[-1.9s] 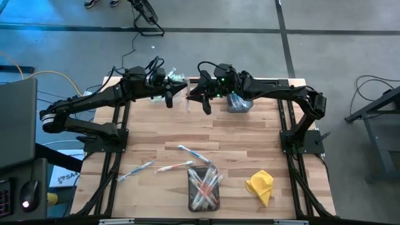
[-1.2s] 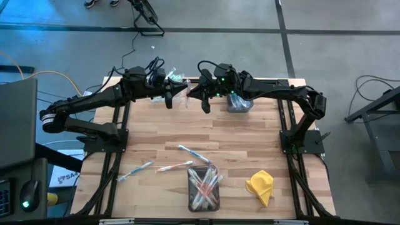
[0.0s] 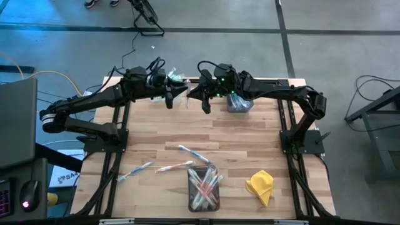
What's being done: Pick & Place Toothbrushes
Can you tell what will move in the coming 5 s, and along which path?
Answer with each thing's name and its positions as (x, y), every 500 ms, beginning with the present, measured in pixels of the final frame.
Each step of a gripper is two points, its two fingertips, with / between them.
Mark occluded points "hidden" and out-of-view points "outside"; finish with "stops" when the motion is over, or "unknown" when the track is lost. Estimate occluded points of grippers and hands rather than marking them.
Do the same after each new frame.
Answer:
wrapped red toothbrush: (188, 93) (188, 93) (188, 93) (190, 106) (191, 119) (194, 137) (201, 154) (208, 168) (206, 178) (206, 178) (202, 182)
robot's left gripper: (186, 83)/(187, 86) (186, 83)/(187, 86) (178, 84)/(179, 88) (158, 84)/(160, 87) (159, 85)/(160, 89) (160, 86)/(162, 89) (162, 87)/(164, 90) stops
robot's right gripper: (187, 95)/(187, 95) (187, 95)/(187, 95) (187, 94)/(188, 94) (189, 93)/(189, 93) (189, 113)/(189, 112) (194, 140)/(194, 139) (198, 151)/(198, 150) (212, 169)/(212, 169) (207, 179)/(207, 179) (207, 182)/(208, 180) (208, 187)/(211, 182)

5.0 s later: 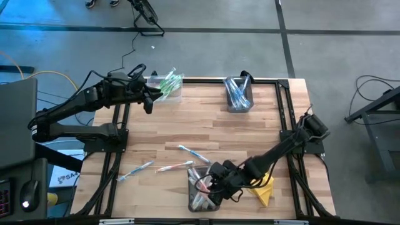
robot's left gripper: (161, 90)/(163, 93) (161, 90)/(163, 93) (161, 90)/(163, 93) (161, 90)/(163, 93) (161, 90)/(163, 93) (161, 90)/(163, 92) (158, 109)/(159, 111) (146, 119)/(148, 121) (142, 131)/(144, 133) (150, 149)/(151, 151) (143, 157)/(145, 159)
robot's right gripper: (208, 187)/(211, 182) (203, 174)/(205, 171) (189, 158)/(190, 156) (187, 125)/(187, 123) (191, 111)/(191, 109) (191, 107)/(192, 106) (192, 106)/(192, 104) stops

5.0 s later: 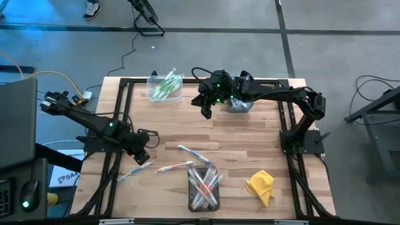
wrapped blue toothbrush: (136, 171) (136, 171) (136, 171) (136, 171) (139, 169) (148, 159) (157, 149) (170, 132) (179, 109) (182, 94) (181, 86)
robot's left gripper: (143, 157)/(145, 159) (139, 164)/(141, 167) (138, 169)/(140, 172) (139, 167)/(141, 170) (139, 168)/(140, 169) (139, 166)/(139, 167) (152, 156)/(152, 157) (173, 130)/(174, 131) (181, 107)/(182, 108) (182, 92)/(182, 92) (182, 83)/(182, 84)
robot's right gripper: (192, 103)/(192, 101) (192, 103)/(192, 101) (192, 103)/(192, 101) (192, 103)/(192, 101) (192, 103)/(192, 101) (192, 103)/(192, 101) (197, 95)/(197, 93) (199, 94)/(199, 92) (199, 93)/(199, 92) stops

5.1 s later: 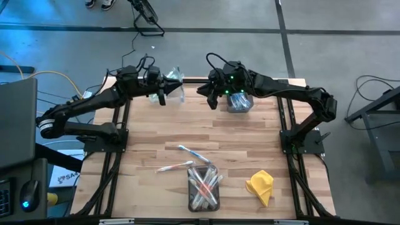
robot's right gripper: (198, 91)/(198, 90) (196, 90)/(196, 88) (194, 90)/(195, 87) (185, 97)/(186, 88) (182, 96)/(183, 87) (179, 97)/(180, 90) (180, 91)/(180, 90) stops

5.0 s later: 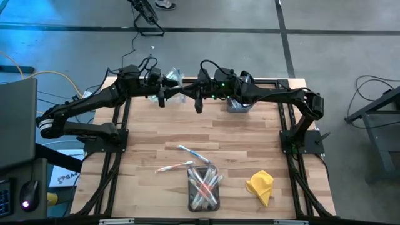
wrapped blue toothbrush: (181, 86) (182, 89) (199, 83) (215, 82) (231, 81) (239, 82) (238, 86) (236, 90) (236, 92) stops
robot's left gripper: (181, 83)/(183, 88) (180, 85)/(182, 90) (173, 85)/(175, 91) (172, 86)/(174, 92) stops
robot's right gripper: (181, 91)/(181, 90) (183, 93)/(183, 92) (200, 87)/(200, 86) (227, 78)/(228, 77) (240, 82)/(241, 81) (239, 82)/(240, 81) (233, 89)/(234, 88) (234, 91)/(235, 91) (235, 93)/(236, 93) (235, 92)/(240, 89) (235, 91)/(239, 89)

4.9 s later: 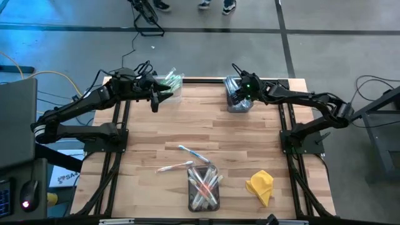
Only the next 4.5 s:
robot's left gripper: (171, 88)/(173, 93) (171, 88)/(173, 93) (171, 88)/(173, 93) (171, 86)/(174, 92) (174, 103)/(175, 109) (177, 109)/(178, 116) (180, 120)/(181, 126) (174, 137)/(175, 143) (161, 155)/(163, 162) (161, 160)/(163, 167)
robot's right gripper: (235, 91)/(239, 89) (233, 85)/(235, 84) (228, 81)/(230, 79) (224, 86)/(226, 84) (222, 89)/(224, 86) (222, 89)/(224, 86) (222, 90)/(224, 87) (222, 92)/(224, 89) (220, 92)/(222, 90) (217, 98)/(219, 95)

